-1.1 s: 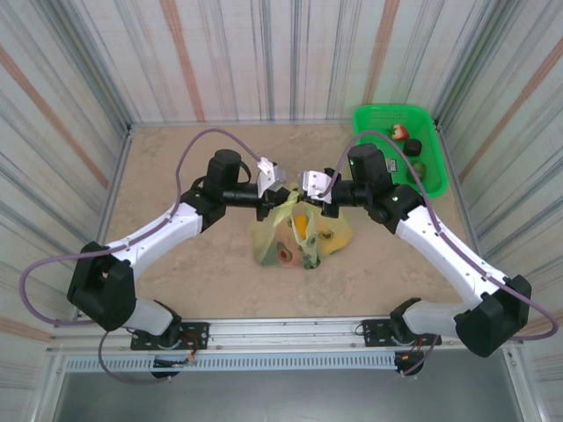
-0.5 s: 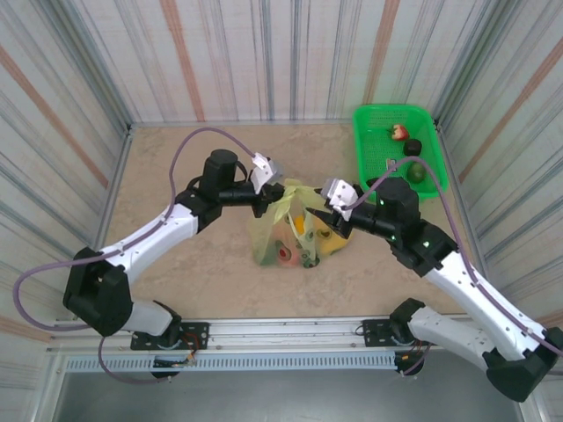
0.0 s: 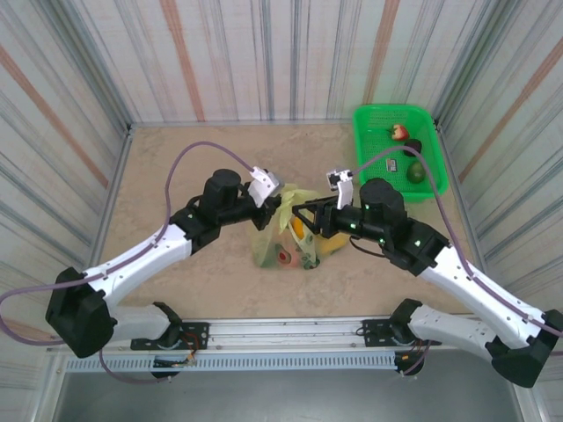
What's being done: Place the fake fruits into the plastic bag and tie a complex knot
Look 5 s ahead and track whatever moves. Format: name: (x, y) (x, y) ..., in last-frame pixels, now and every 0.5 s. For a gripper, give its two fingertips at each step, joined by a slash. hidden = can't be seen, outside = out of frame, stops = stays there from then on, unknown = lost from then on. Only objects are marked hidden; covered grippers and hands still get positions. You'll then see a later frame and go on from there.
robot's left gripper: (286, 199)/(286, 200) (284, 198)/(284, 199) (277, 190)/(277, 191) (259, 181)/(259, 181) (239, 193)/(239, 193) (234, 188)/(248, 191) (177, 183)/(213, 184) (179, 194)/(210, 204) (167, 199)/(197, 200) (174, 197)/(203, 198) (175, 197)/(204, 199)
robot's right gripper: (294, 210)/(305, 206) (275, 219)/(283, 220) (300, 216)/(300, 216) (323, 226)/(323, 226) (348, 245)/(348, 245) (337, 228)/(355, 235) (359, 206)/(393, 206) (377, 210)/(409, 211) (375, 200)/(404, 201) (371, 195)/(399, 196) (372, 195)/(400, 196)

